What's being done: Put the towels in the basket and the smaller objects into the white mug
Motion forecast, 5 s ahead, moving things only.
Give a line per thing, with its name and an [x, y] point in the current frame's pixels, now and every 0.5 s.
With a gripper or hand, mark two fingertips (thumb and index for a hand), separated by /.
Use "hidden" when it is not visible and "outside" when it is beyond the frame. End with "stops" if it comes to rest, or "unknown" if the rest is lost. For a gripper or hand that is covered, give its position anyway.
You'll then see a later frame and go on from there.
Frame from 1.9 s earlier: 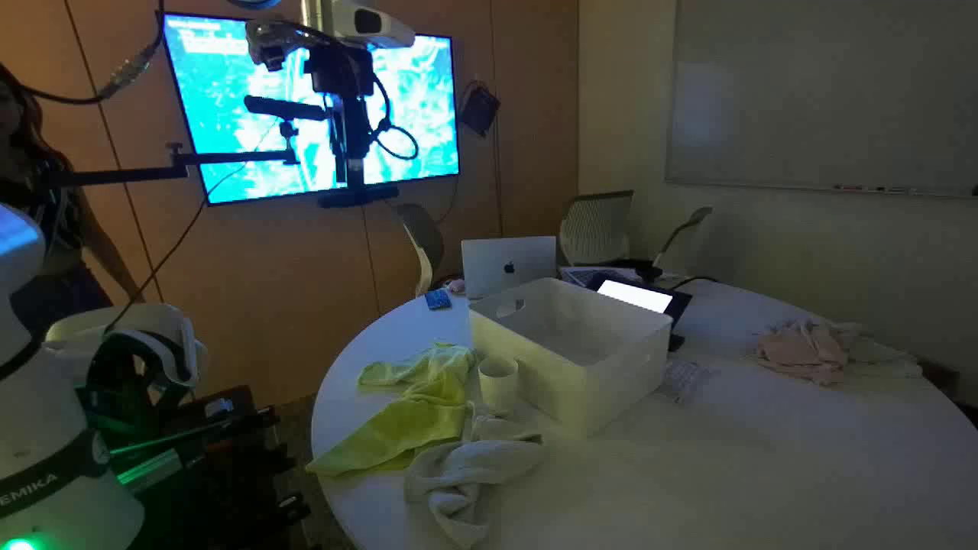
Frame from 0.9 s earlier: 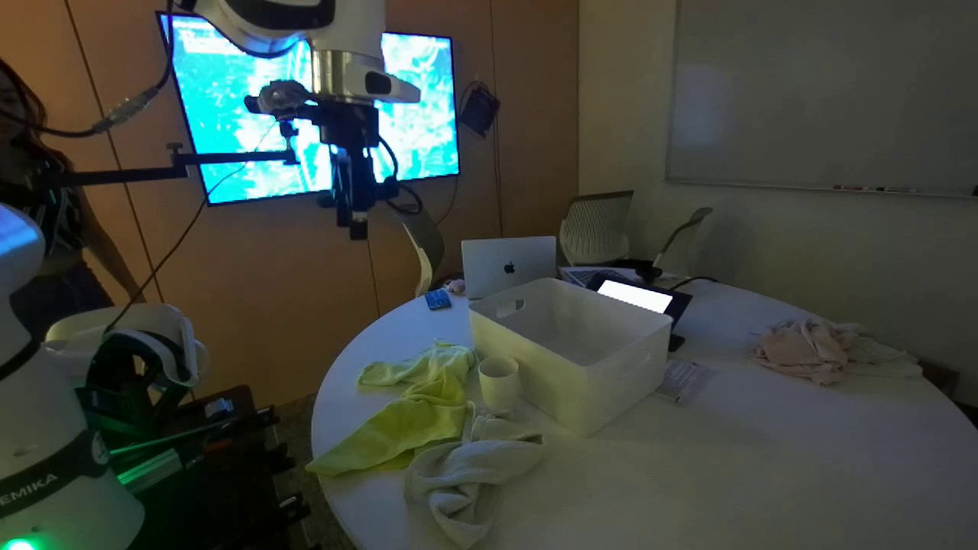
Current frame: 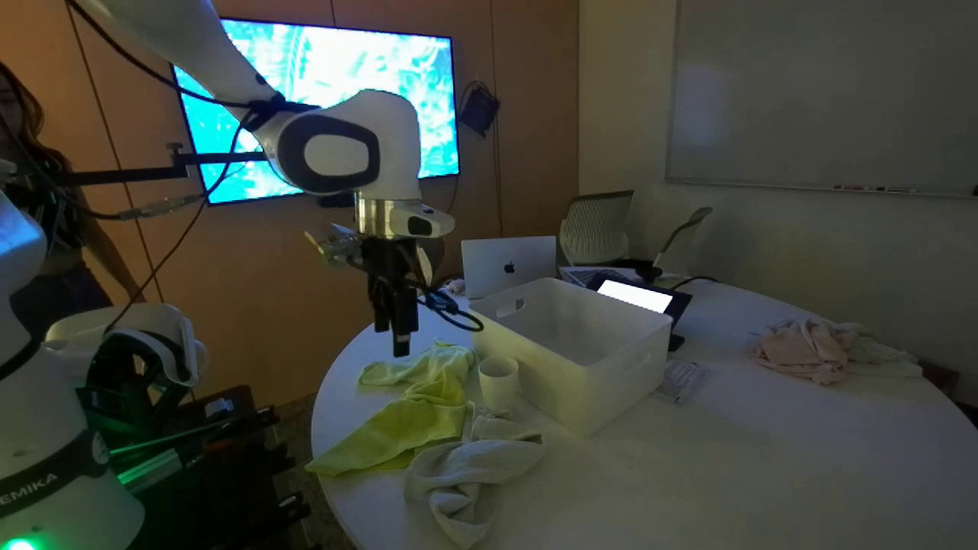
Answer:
white towel: [471, 472] [471, 472] [471, 472] [471, 472] [471, 472] [471, 472] [471, 473] [472, 472] [473, 462] [470, 435] [460, 398]
gripper: [403, 353]/[383, 332] [414, 405]/[397, 379] [422, 444]/[406, 413] [431, 473]/[416, 438] [432, 488]/[418, 450] [433, 494]/[418, 456] [442, 499]/[429, 462] [444, 483]/[439, 470] [446, 471]/[445, 468] [448, 420]/[446, 418] [443, 338]/[441, 336]

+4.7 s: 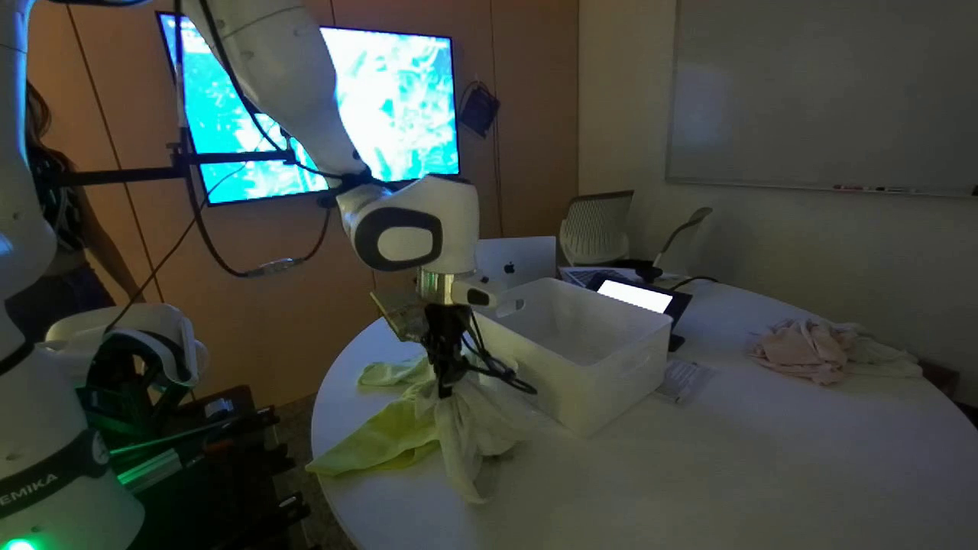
white towel: [469, 426] [456, 384] [442, 341] [444, 311] [457, 279] [470, 252] [492, 236] [514, 229] [545, 235] [570, 291] [578, 360]
human hand on the left: outside outside [8, 37]/[18, 47] [25, 20]/[40, 30] [50, 17]/[67, 28] [83, 18]/[99, 27] [111, 23]/[128, 31] [134, 38]/[152, 44] [146, 48]/[163, 54] [132, 53]/[148, 59] [108, 53]/[124, 60]
gripper: [446, 396]/[444, 393] [438, 311]/[436, 309] [418, 257]/[416, 256] [426, 223]/[424, 222] [439, 193]/[436, 193] [450, 170]/[448, 170] [474, 157]/[472, 157] [500, 155]/[498, 154] [534, 164]/[533, 163] [558, 174]/[555, 172] [559, 196]/[548, 190]

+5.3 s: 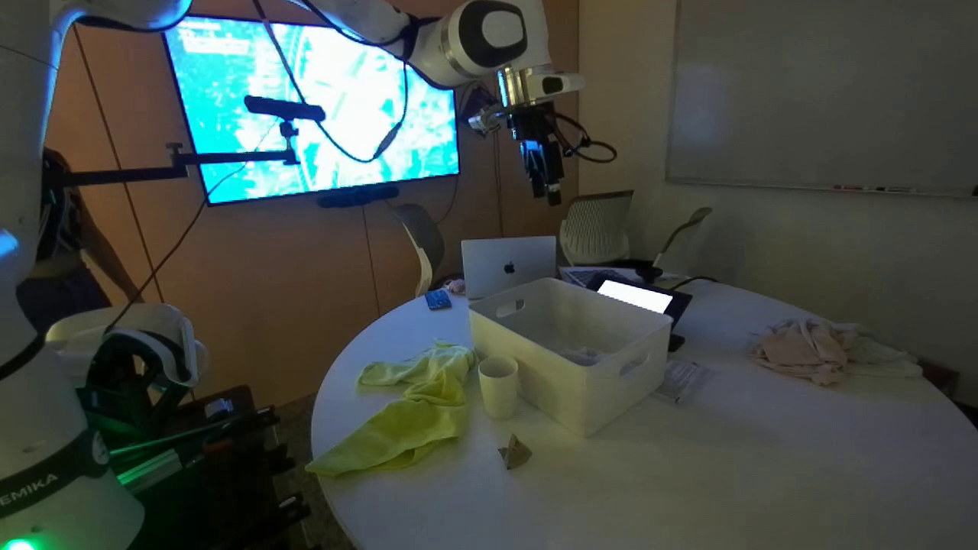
human hand on the left: outside outside outside outside outside [58, 252]/[72, 257] [62, 259]/[77, 262] [64, 264]/[79, 267] [64, 267]/[80, 270] stops
gripper: [557, 205]/[542, 198] [521, 259]/[509, 249] [481, 357]/[473, 335] [478, 422]/[471, 391] [478, 442]/[470, 410] [492, 441]/[479, 411] [506, 451]/[491, 422] [509, 461]/[493, 433] [517, 466]/[499, 438] [524, 470]/[502, 440] [526, 472]/[502, 441]

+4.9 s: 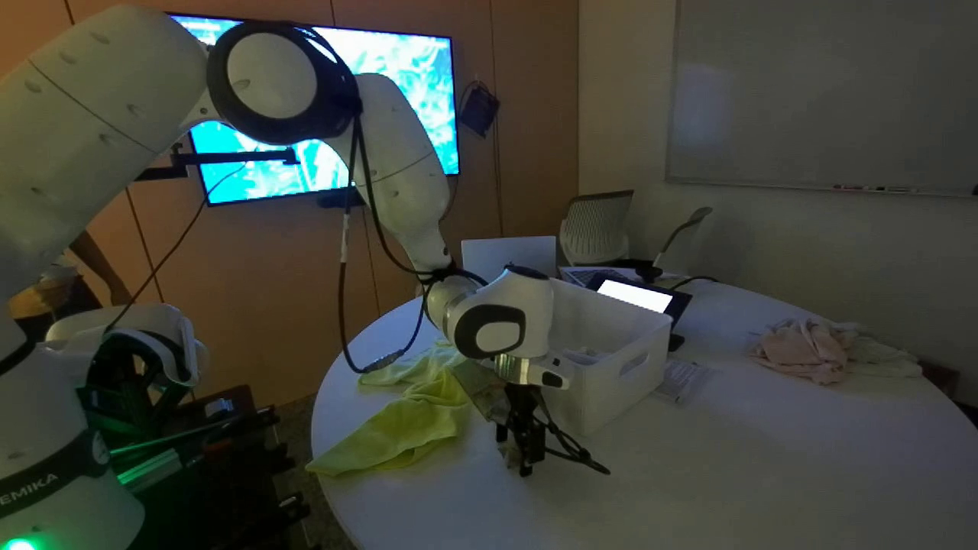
brown pyramid tea bag: [515, 452] [515, 452] [514, 451] [513, 450] [512, 449] [502, 443] [484, 414] [468, 379] [462, 358] [464, 346] [471, 342]
human hand on the left: [64, 273]/[80, 277] [66, 273]/[81, 277] [62, 270]/[77, 274] [59, 266]/[73, 270] [55, 263]/[69, 267] outside outside [81, 186]/[98, 189] [89, 188]/[106, 190] [104, 192]/[122, 191] [114, 196]/[132, 195]
gripper: [526, 473]/[502, 442] [527, 471]/[502, 440] [528, 470]/[503, 440] [525, 462]/[513, 449] [520, 458]/[517, 454] [512, 457]/[509, 454] [493, 427]/[490, 424] [474, 389]/[472, 387] [468, 365]/[466, 363] [473, 353]/[470, 351] [480, 350]/[478, 348]

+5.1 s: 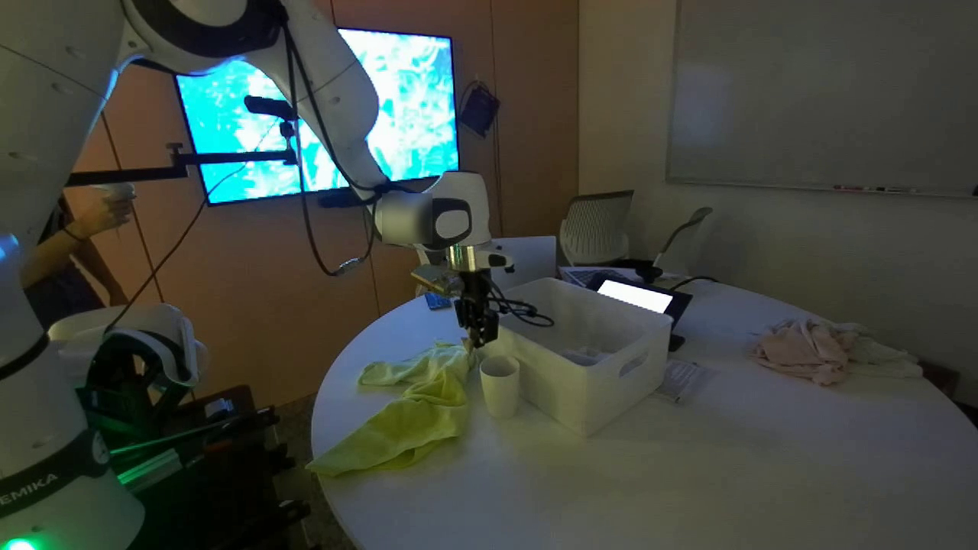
brown pyramid tea bag: [472, 342] [479, 344] [485, 345] [489, 353] hidden hidden hidden hidden hidden hidden hidden
gripper: [481, 350]/[479, 348] [489, 351]/[487, 349] [495, 351]/[493, 350] [499, 354]/[495, 351] [506, 354]/[490, 345] [492, 352]/[467, 339] [439, 381]/[412, 366] [405, 411]/[376, 393] [386, 429]/[358, 408] [378, 442]/[351, 418] [380, 456]/[354, 431]

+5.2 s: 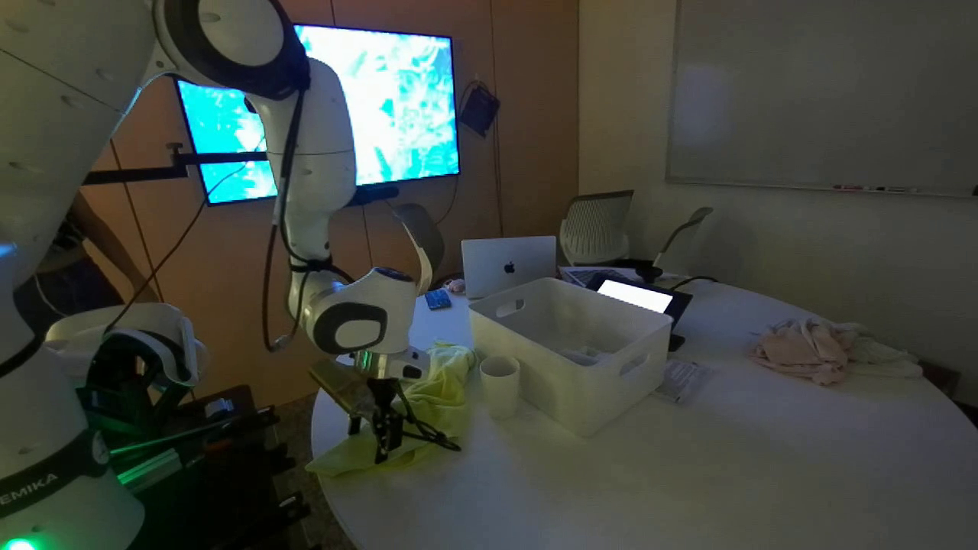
yellow towel: [400, 428] [400, 429] [403, 429] [421, 409] [440, 385] [445, 355] [447, 323] [450, 293] [457, 272] [473, 248] [499, 237]
human hand on the left: outside outside outside outside outside outside outside [21, 49]/[38, 57] [37, 32]/[53, 41] [85, 47]/[103, 54] [125, 65]/[144, 70]
gripper: [381, 459]/[355, 434] [382, 462]/[358, 439] [382, 454]/[373, 446] [405, 434]/[401, 431] [437, 374]/[433, 372] [445, 314]/[441, 313] [438, 273]/[435, 273] [442, 247]/[439, 247] [448, 225]/[444, 225] [459, 190]/[456, 190] [491, 189]/[488, 189]

